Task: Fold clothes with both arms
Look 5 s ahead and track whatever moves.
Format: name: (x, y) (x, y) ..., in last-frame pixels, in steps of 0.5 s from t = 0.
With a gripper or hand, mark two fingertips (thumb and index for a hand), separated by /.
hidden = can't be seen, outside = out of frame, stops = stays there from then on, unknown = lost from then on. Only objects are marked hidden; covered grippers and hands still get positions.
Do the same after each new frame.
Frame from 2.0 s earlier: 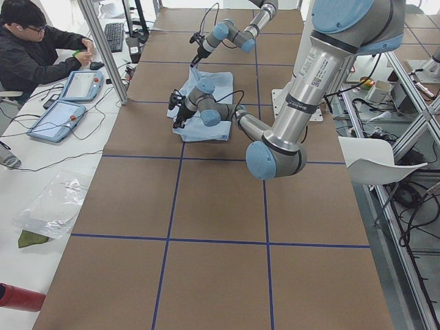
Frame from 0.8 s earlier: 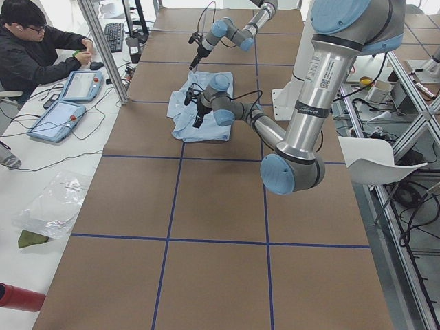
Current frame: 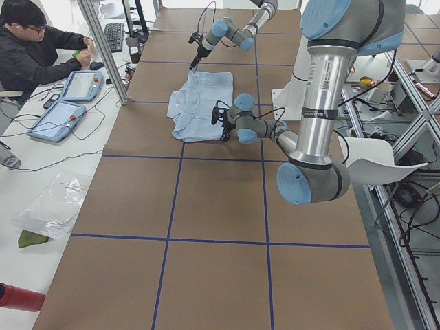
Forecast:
light blue shirt: (203, 107) (203, 107) (201, 110) (195, 114) (187, 118) (179, 123) (173, 126) stops
hand on the right: (87, 47)/(91, 51) (86, 47)/(81, 48) (85, 47)/(79, 49) (85, 47)/(81, 49) (86, 46)/(84, 49) (86, 46)/(88, 49) (87, 45)/(90, 49) (87, 45)/(91, 49) stops
robot's left gripper: (221, 140)/(223, 127) (223, 136)/(223, 131) (221, 135)/(221, 135) (189, 146)/(189, 146) (143, 145)/(143, 145) (127, 137)/(128, 134) (130, 143)/(137, 132) (132, 142)/(140, 130) stops
robot's right gripper: (191, 69)/(196, 62) (191, 69)/(196, 62) (191, 69)/(196, 62) (191, 69)/(196, 62) (191, 70)/(196, 63) (192, 71)/(197, 64) (184, 81)/(190, 75) (181, 93)/(187, 88) (184, 97)/(189, 92) (185, 100)/(189, 95) (185, 100)/(188, 96)

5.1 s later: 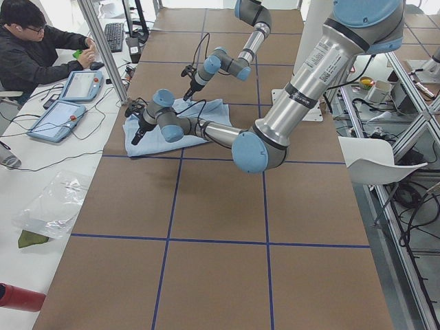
light blue shirt: (173, 126) (173, 126) (173, 126) (173, 126) (178, 123) (186, 116) (191, 112) stops
robot's left gripper: (134, 144)/(142, 132) (134, 144)/(142, 132) (134, 144)/(142, 132) (134, 143)/(143, 131) (136, 143)/(144, 131) (137, 143)/(145, 131) (137, 142)/(146, 130) (138, 142)/(147, 130) (143, 144)/(152, 131) stops
robot's right gripper: (185, 100)/(189, 96) (185, 100)/(188, 97) (185, 100)/(187, 98) (185, 98)/(186, 98) (193, 94)/(194, 94) (206, 85)/(206, 85) (205, 85)/(206, 84) (193, 93)/(199, 84) (191, 103)/(194, 91) (191, 106)/(193, 94) (192, 107)/(194, 94)

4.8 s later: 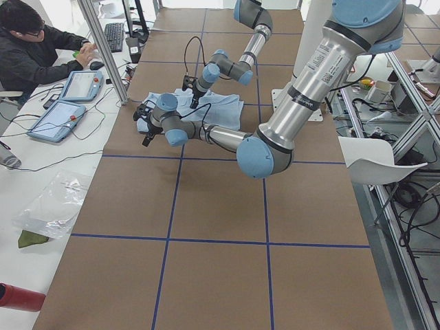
robot's left gripper: (146, 145)/(154, 132) (146, 145)/(154, 132) (146, 145)/(154, 132) (146, 146)/(155, 133) (147, 143)/(156, 130) (166, 134)/(172, 119) (208, 126)/(212, 109) (234, 128)/(233, 112) (235, 131)/(233, 118) (236, 133)/(234, 122) (237, 133)/(236, 123)
robot's right gripper: (192, 107)/(194, 94) (193, 106)/(194, 93) (193, 97)/(193, 83) (197, 83)/(196, 70) (198, 75)/(198, 62) (207, 70)/(210, 62) (217, 76)/(221, 71) (222, 78)/(226, 75) stops

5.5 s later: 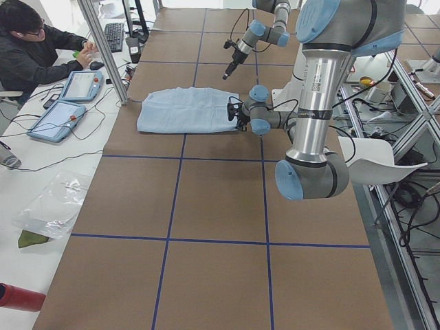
hand on the right: (89, 47)/(96, 52) (88, 47)/(95, 52) (88, 47)/(94, 52) (88, 47)/(94, 52) (88, 47)/(93, 51) (87, 47)/(93, 50) (87, 47)/(93, 50) (87, 47)/(91, 50) (87, 47)/(88, 51) stops
robot's left gripper: (237, 129)/(237, 126) (237, 126)/(237, 126) (237, 126)/(237, 126) (237, 126)/(237, 125) (237, 125)/(237, 125) (237, 122)/(237, 122) (237, 117)/(237, 117) (240, 113)/(240, 113) stops
robot's right gripper: (224, 79)/(228, 76) (232, 85)/(237, 82) (234, 90)/(243, 86) (234, 97)/(243, 92) (230, 96)/(238, 90) (231, 94)/(238, 89) (233, 87)/(240, 82) (234, 87)/(240, 82) (232, 94)/(239, 88) (231, 98)/(239, 93) (232, 99)/(240, 94)

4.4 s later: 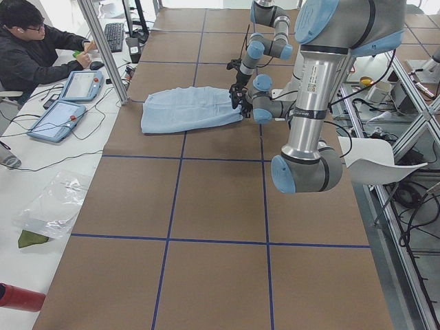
light blue shirt: (192, 110) (192, 110) (192, 110) (192, 110) (192, 110) (192, 110) (195, 109) (204, 107) (214, 106) (213, 107) (209, 108)
hand on the right: (87, 47)/(87, 52) (87, 47)/(87, 52) (87, 47)/(87, 52) (87, 47)/(88, 51) (87, 47)/(89, 51) (87, 47)/(91, 51) (88, 48)/(92, 51) (89, 49)/(94, 52) stops
robot's left gripper: (241, 114)/(241, 113) (241, 114)/(241, 114) (241, 114)/(241, 114) (241, 114)/(241, 114) (241, 114)/(241, 114) (241, 114)/(241, 114) (241, 111)/(241, 110) (247, 93)/(247, 92) (257, 80)/(257, 80) (240, 89)/(240, 89) (207, 103)/(207, 103)
robot's right gripper: (231, 98)/(239, 92) (232, 99)/(239, 94) (234, 101)/(241, 95) (236, 102)/(243, 96) (238, 102)/(243, 98) (240, 101)/(240, 100) (238, 95)/(238, 95) (242, 80)/(242, 80) (254, 66)/(254, 66) (238, 69)/(238, 69) (209, 83)/(209, 83)

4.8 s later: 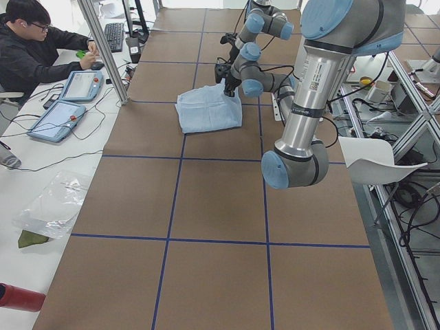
light blue shirt: (211, 108) (207, 108) (203, 109) stops
robot's left gripper: (219, 97)/(219, 97) (195, 109)/(195, 109) (180, 117)/(180, 117) (177, 125)/(177, 120) (178, 124)/(182, 111) (181, 123)/(187, 110) (181, 134)/(190, 121) (169, 166)/(184, 153) (168, 201)/(184, 185) (168, 233)/(179, 210) (183, 235)/(187, 210)
robot's right gripper: (220, 77)/(220, 77) (197, 89)/(197, 88) (185, 88)/(185, 88) (179, 93)/(182, 90) (178, 93)/(185, 86) (194, 83)/(199, 75) (196, 58)/(198, 49) (197, 23)/(195, 15) (214, 8)/(213, 2) (220, 8)/(220, 1) (220, 8)/(220, 1)

